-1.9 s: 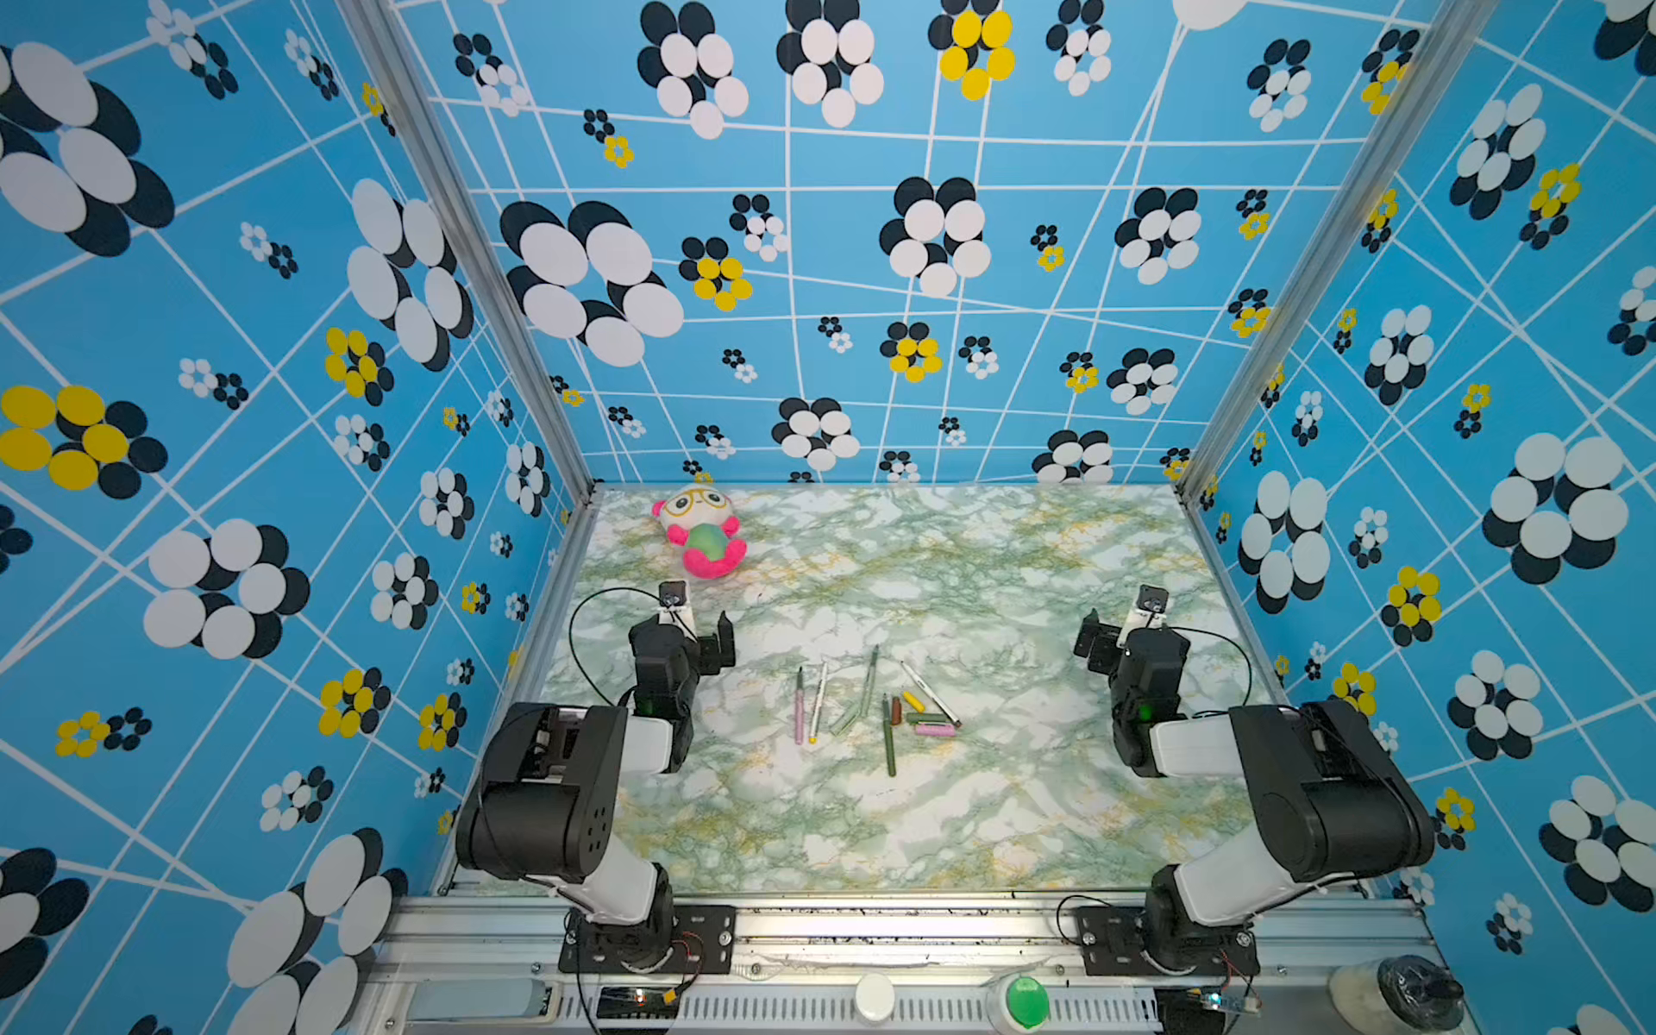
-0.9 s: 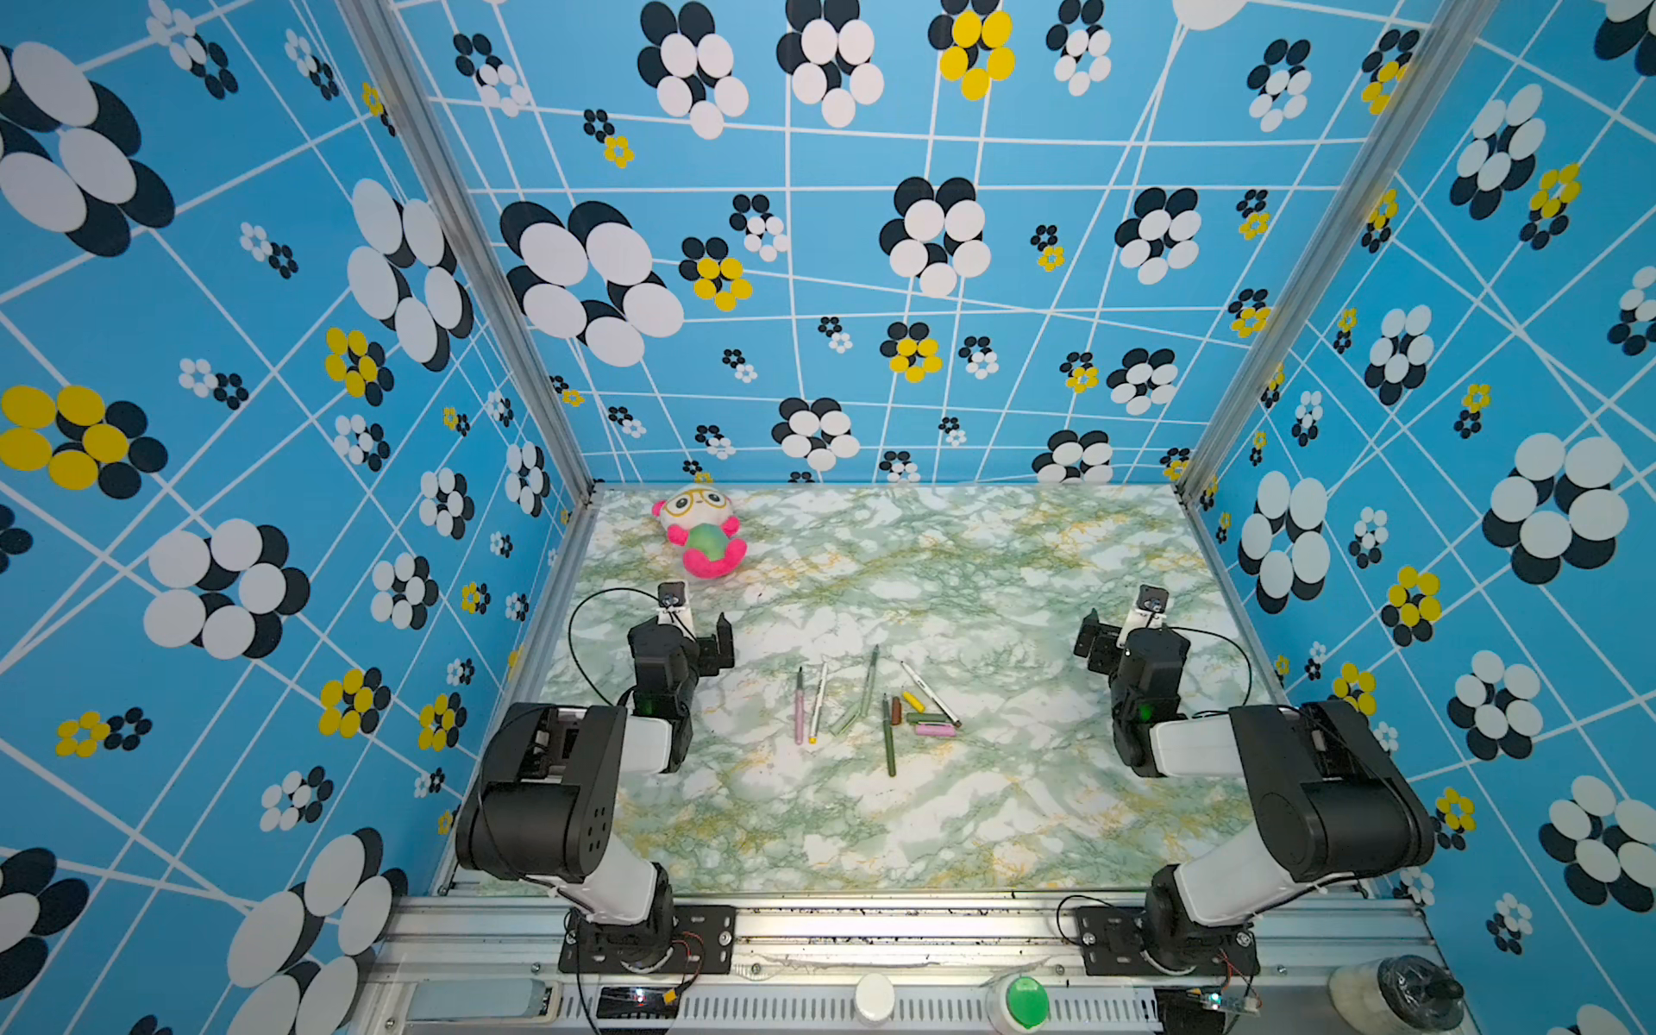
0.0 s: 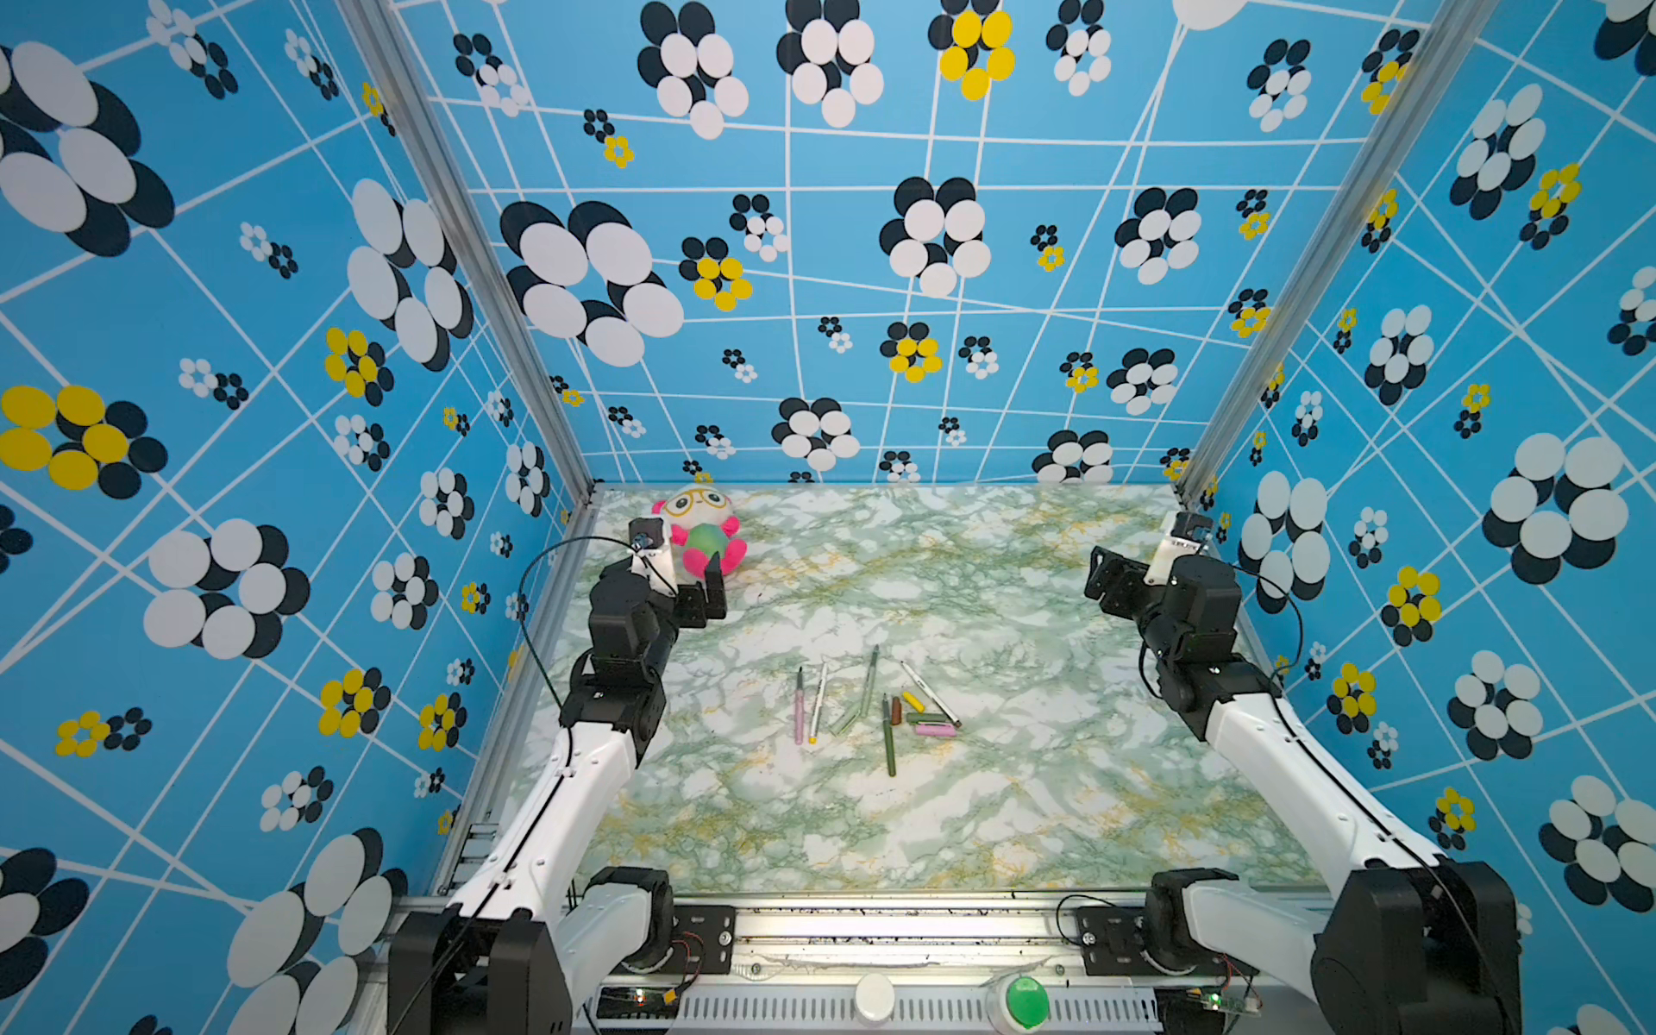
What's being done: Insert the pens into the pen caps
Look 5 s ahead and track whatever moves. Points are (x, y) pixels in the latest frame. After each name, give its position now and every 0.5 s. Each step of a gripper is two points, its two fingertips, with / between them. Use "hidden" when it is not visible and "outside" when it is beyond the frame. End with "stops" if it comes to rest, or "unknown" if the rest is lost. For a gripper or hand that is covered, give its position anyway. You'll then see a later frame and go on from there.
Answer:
light green pen: (867, 683) (867, 683) (867, 683) (867, 683) (867, 683) (867, 683) (867, 673) (867, 641) (847, 589) (832, 585) (828, 583)
robot's left gripper: (648, 555)/(719, 558) (780, 595)/(836, 623) (783, 635)/(842, 664) (716, 653)/(781, 657) (724, 661)/(786, 664) (727, 662)/(789, 663) (734, 656)/(795, 657) (768, 646)/(821, 651) (828, 643)/(854, 643) (834, 628)/(858, 626) (831, 613)/(853, 611)
robot's right gripper: (1096, 552)/(1150, 567) (1030, 611)/(1079, 616) (954, 643)/(998, 635) (861, 655)/(897, 647) (864, 671)/(892, 666) (861, 673)/(875, 670) (862, 669)/(867, 668) (861, 619)/(867, 619) (837, 577)/(842, 577) (830, 583)/(834, 583) (825, 574)/(828, 574)

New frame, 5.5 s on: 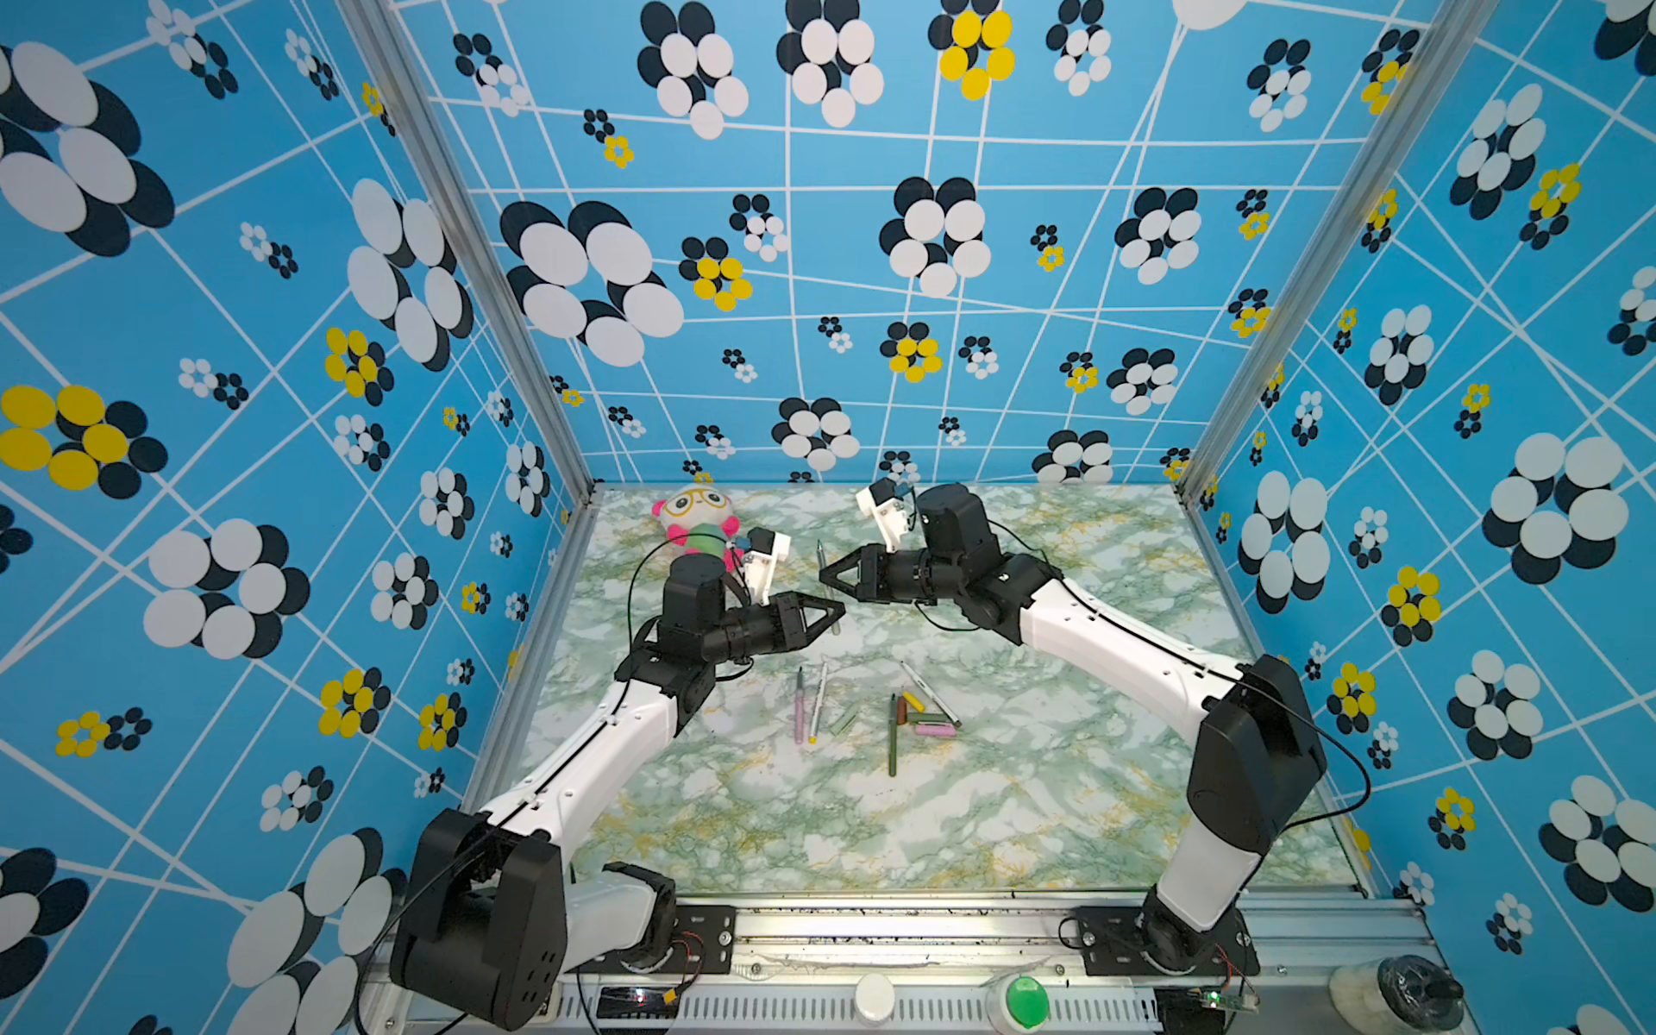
light green pen: (823, 582) (811, 585) (780, 595) (738, 612) stops
robot's left gripper: (838, 610)/(844, 609) (836, 609)/(841, 608) (790, 622)/(796, 621) (741, 637)/(749, 636) (733, 656)/(741, 655) stops
robot's right gripper: (821, 576)/(825, 576) (823, 573)/(828, 574) (839, 592)/(858, 594) (854, 678)/(879, 675) (833, 708)/(858, 702) (831, 720)/(856, 715) (825, 722)/(851, 716) (824, 719)/(849, 710) (833, 727)/(859, 709) (845, 730)/(863, 713) (853, 724)/(860, 717)

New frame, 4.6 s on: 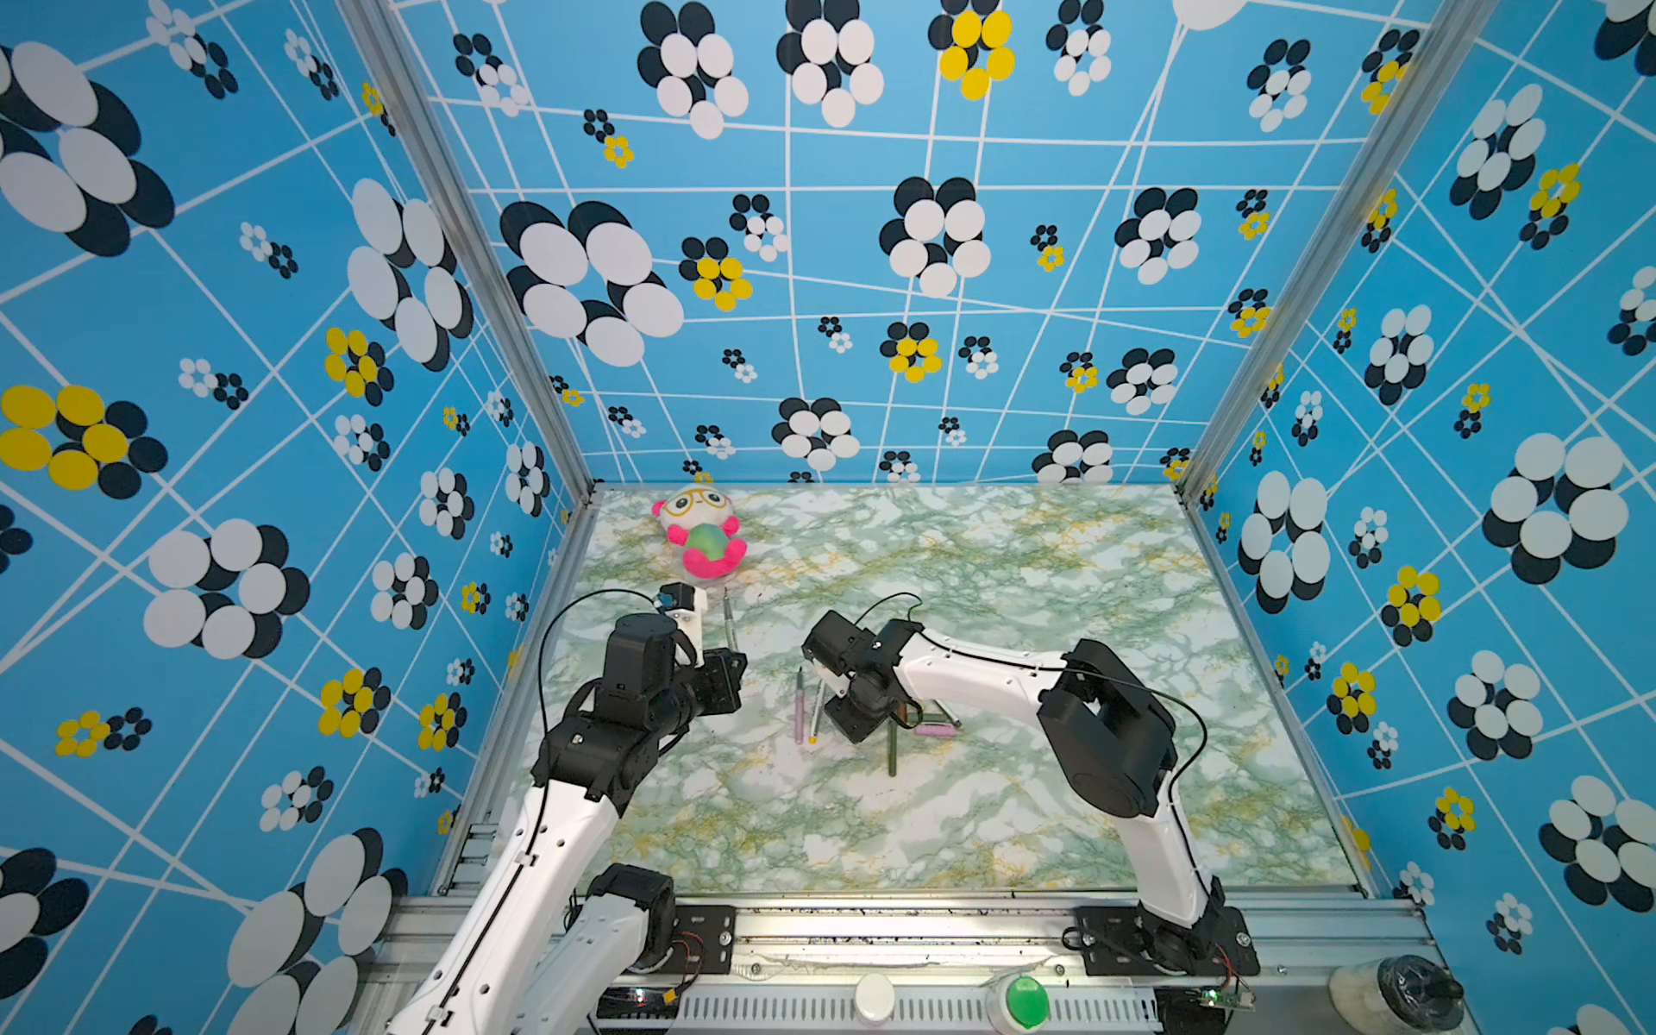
light green pen: (730, 624) (732, 624) (752, 627) (789, 636) (825, 644) (812, 638) (795, 634) (786, 637) stops
robot's left gripper: (738, 661)/(745, 660) (740, 662)/(748, 661) (751, 660)/(758, 659) (781, 663)/(788, 663) (828, 679)/(834, 680) (843, 679)/(849, 679) (799, 666)/(806, 665) (793, 669)/(800, 668) stops
robot's right gripper: (848, 727)/(863, 713) (853, 723)/(860, 717) (856, 716)/(864, 711) (857, 682)/(868, 679) (866, 621)/(878, 622) (873, 589)/(886, 592) (868, 604)/(894, 605) (836, 636)/(872, 648) (831, 642)/(863, 663) (841, 629)/(870, 652) (854, 624)/(879, 644)

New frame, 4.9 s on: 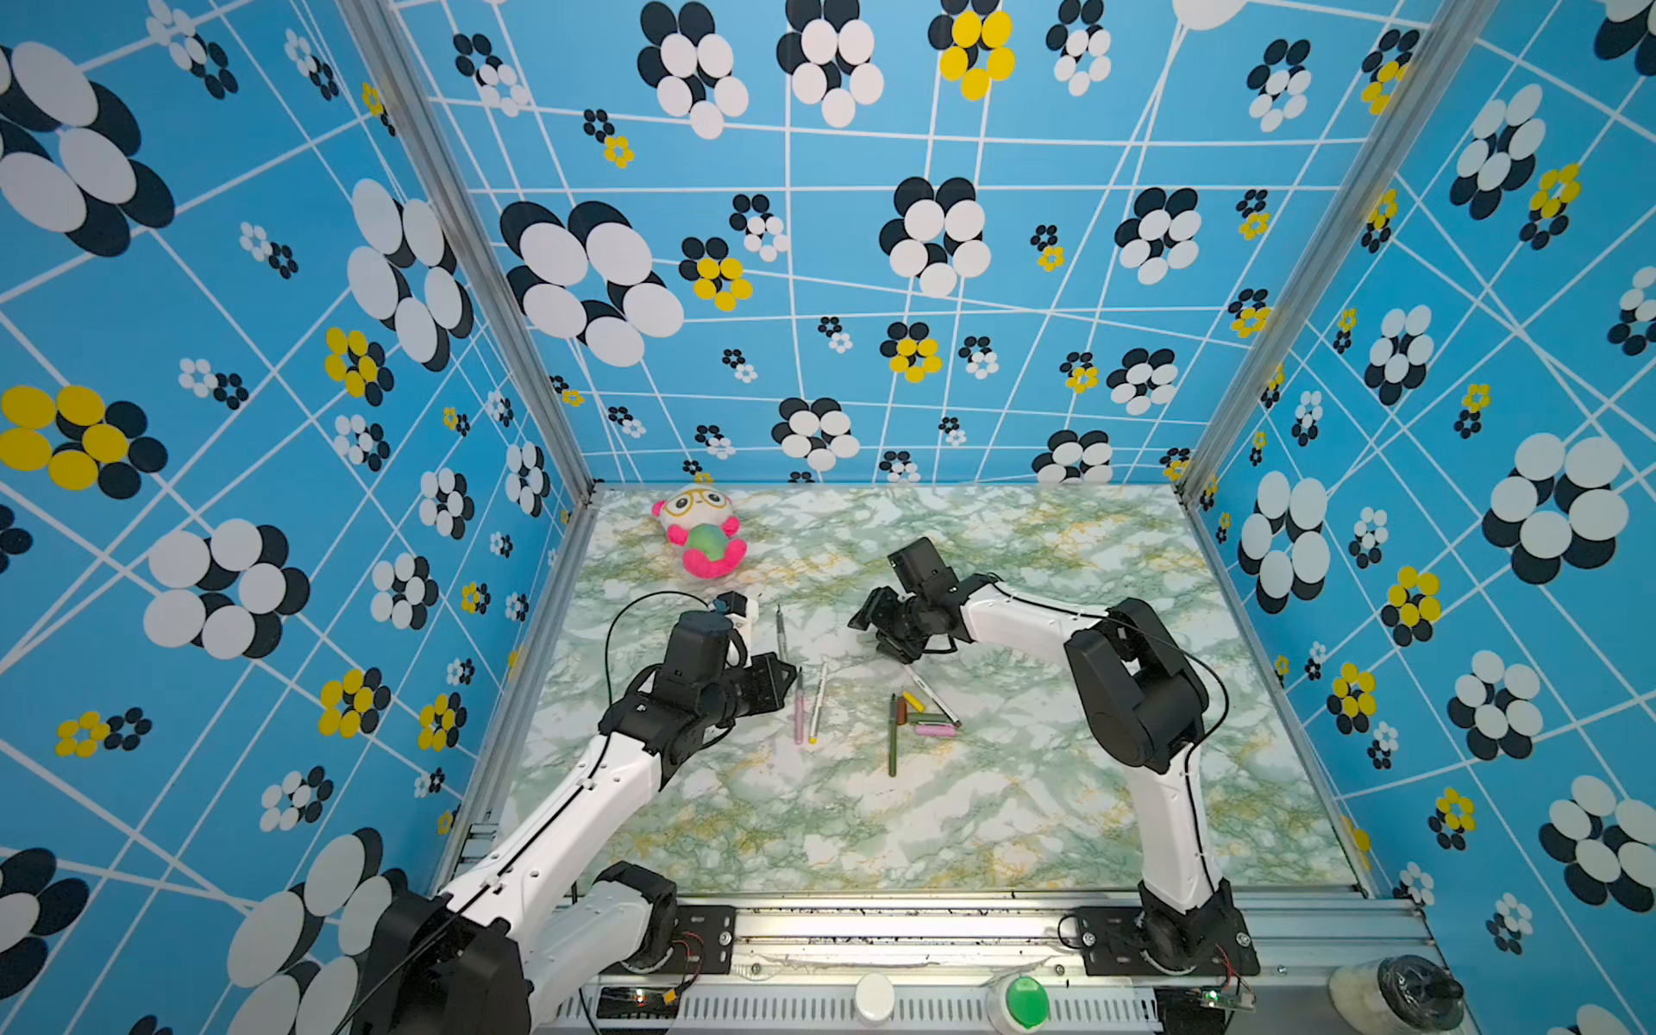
light green pen: (781, 637) (779, 637) (776, 634) (774, 634) (774, 634) (774, 634) (777, 632) (797, 639) (831, 649) (867, 657) (880, 657)
light green pen cap: (862, 644) (867, 644) (869, 644) (869, 644) (869, 644) (869, 644) hidden (890, 649) (895, 637) (903, 616) (893, 611)
robot's left gripper: (788, 674)/(795, 673) (787, 672)/(793, 671) (784, 670)/(790, 669) (781, 669)/(788, 667) (781, 668)/(788, 667) (782, 668)/(789, 667) (784, 666)/(791, 665) (797, 672)/(803, 671) (845, 689)/(851, 689) (869, 693)/(874, 693) (879, 695)/(885, 695)
robot's right gripper: (852, 624)/(878, 646) (863, 620)/(883, 631) (867, 621)/(887, 626) (871, 626)/(886, 626) (881, 633)/(895, 633) (883, 637)/(897, 636) (887, 639)/(895, 639) (895, 645)/(906, 646) (905, 631)/(916, 633) (900, 605)/(910, 608) (891, 599)/(900, 603)

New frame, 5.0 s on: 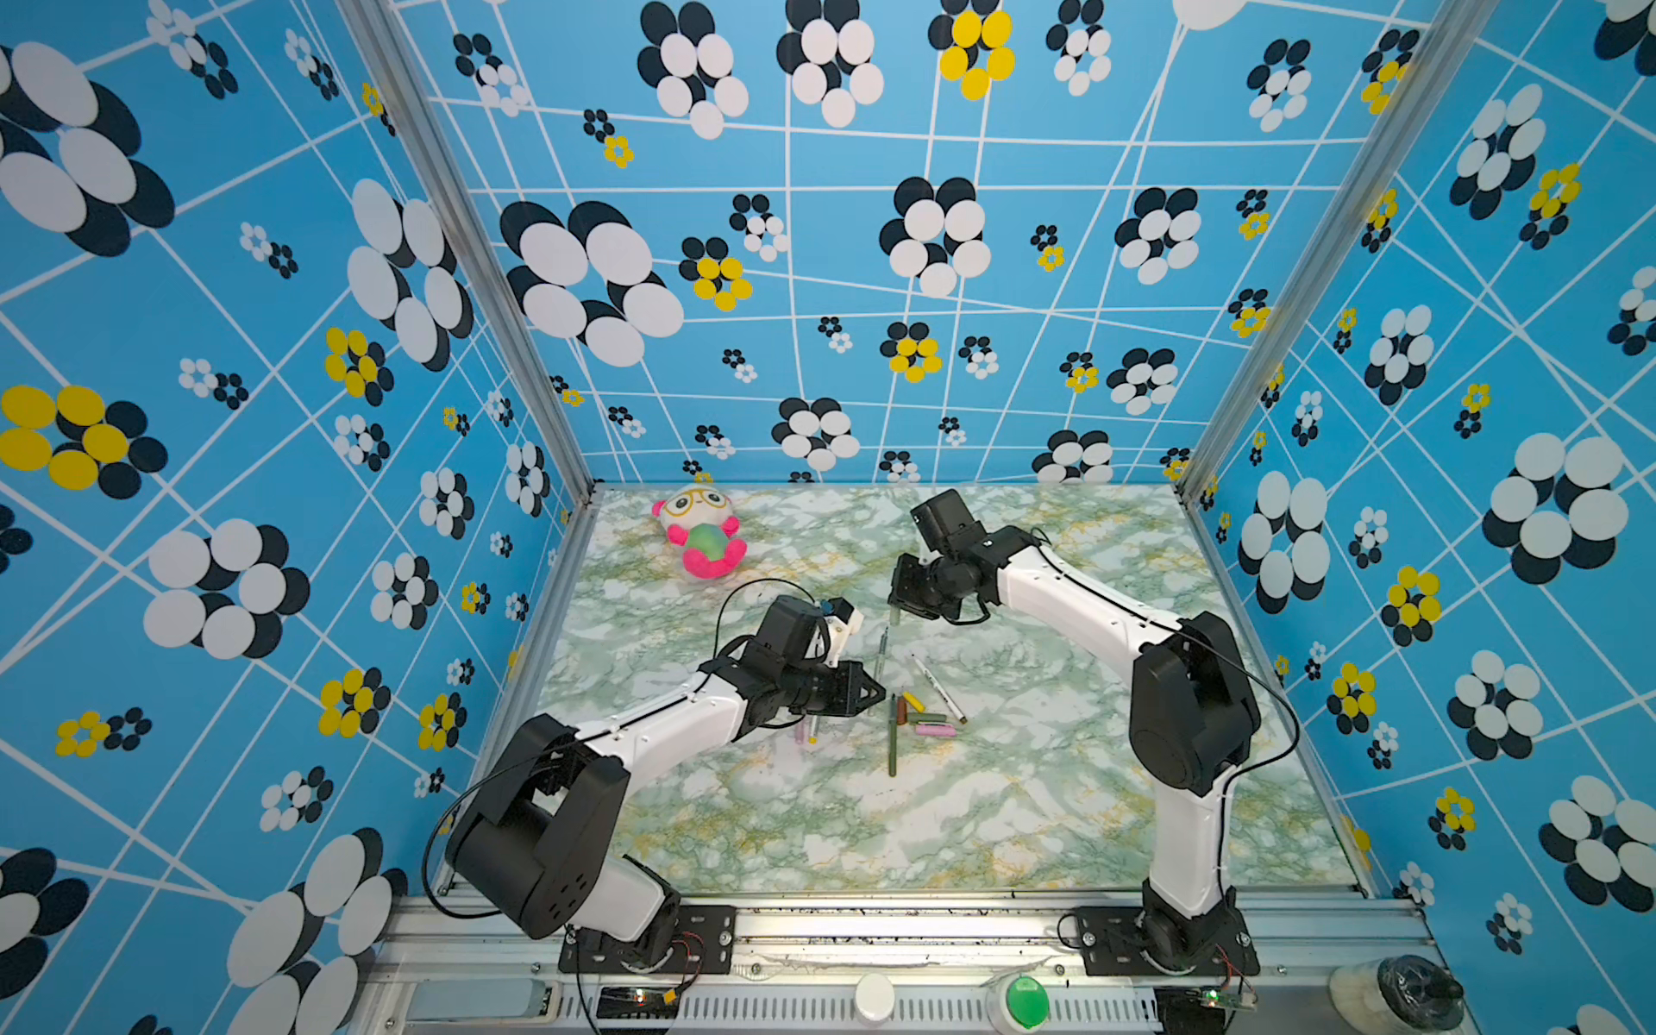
robot's left gripper: (879, 695)/(885, 695) (880, 696)/(886, 696) (880, 695)/(886, 695) (880, 692)/(886, 693) (879, 690)/(885, 690) (879, 689)/(885, 690) (878, 683)/(884, 683) (877, 678)/(883, 678) (876, 676)/(882, 676) (869, 667)/(875, 668) (866, 659)/(872, 660)
robot's right gripper: (891, 599)/(900, 603) (890, 595)/(900, 599) (889, 598)/(898, 602) (883, 598)/(892, 602) (881, 598)/(890, 602) (879, 602)/(889, 605) (876, 594)/(886, 596) (872, 587)/(882, 589) (867, 585)/(877, 587) stops

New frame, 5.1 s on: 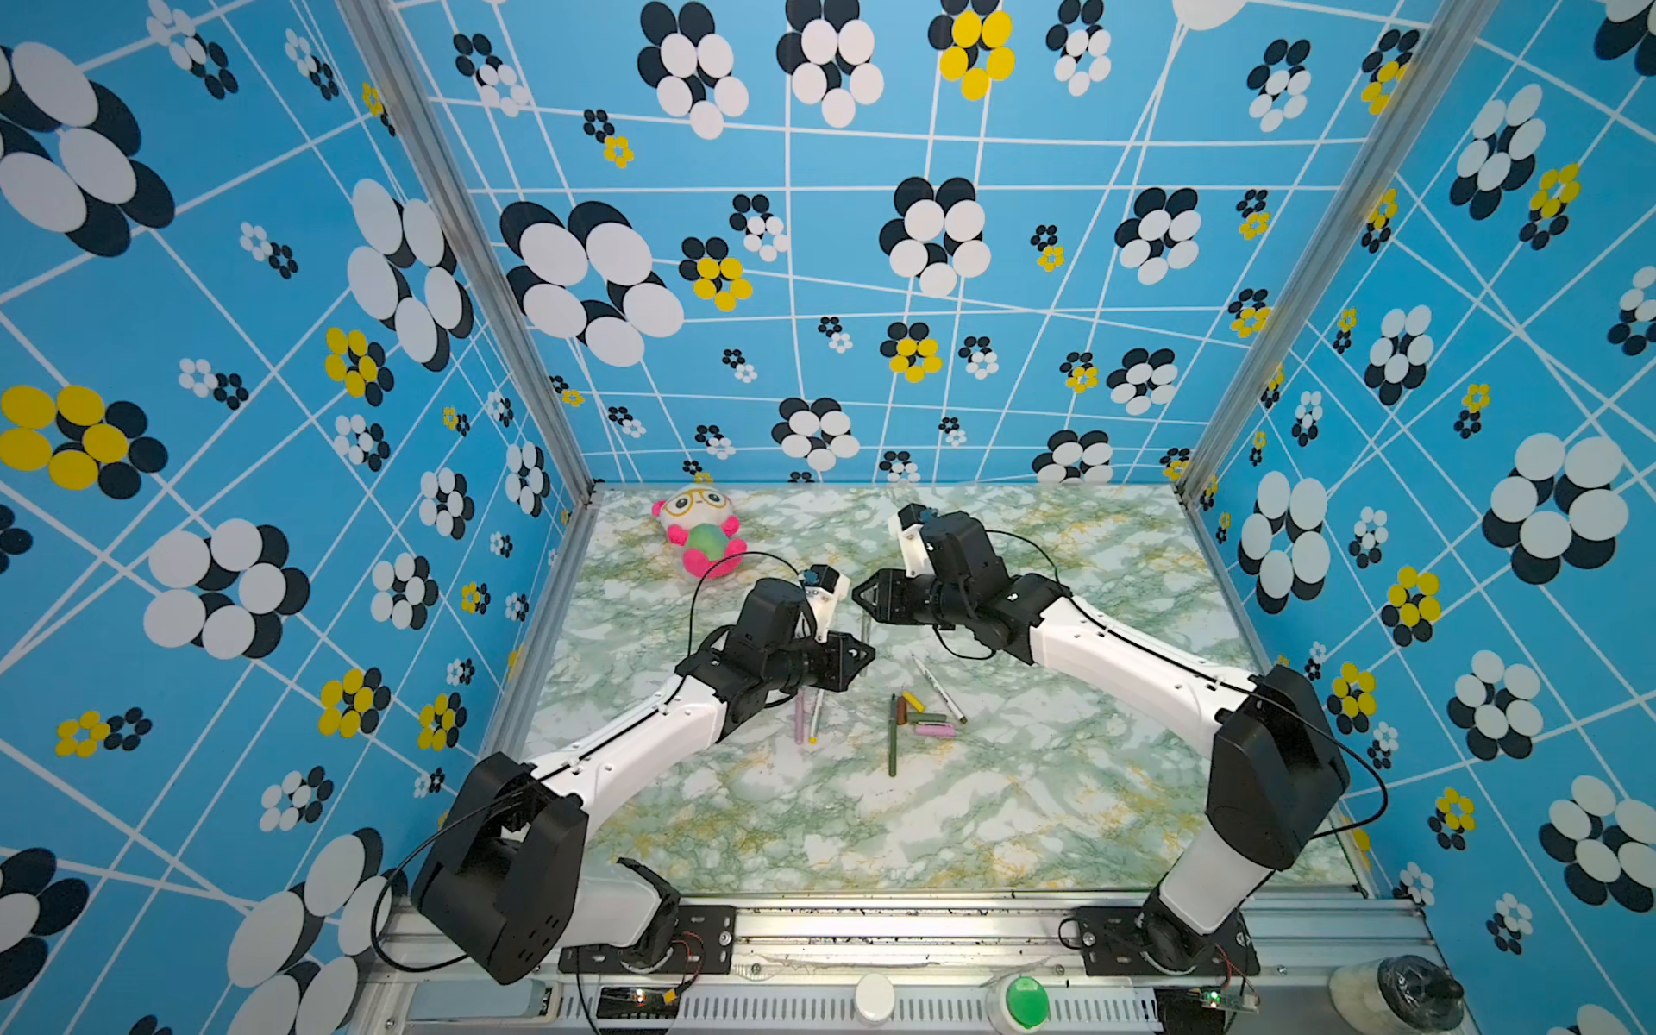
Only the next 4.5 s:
light green pen: (864, 626) (869, 624) (862, 616) (862, 616) (865, 613) (870, 602) (880, 593) (883, 587) stops
light green pen cap: (862, 600) (875, 593) (867, 585) (864, 582) (867, 579) (873, 571) (882, 561) (886, 558) (881, 555) (874, 549)
robot's left gripper: (868, 653)/(874, 654) (869, 654)/(875, 655) (862, 646)/(869, 648) (862, 643)/(869, 645) (863, 640)/(870, 641) (868, 628)/(875, 629) (879, 616)/(886, 618) (881, 611)/(888, 613) (879, 582)/(886, 583) (876, 607)/(882, 608)
robot's right gripper: (854, 594)/(871, 595) (869, 557)/(897, 560) (866, 555)/(892, 559) (858, 567)/(875, 568) (864, 568)/(870, 568) (868, 559)/(874, 561) (879, 552)/(885, 554) (882, 549)/(888, 551) (882, 560)/(896, 564) (896, 557)/(916, 561)

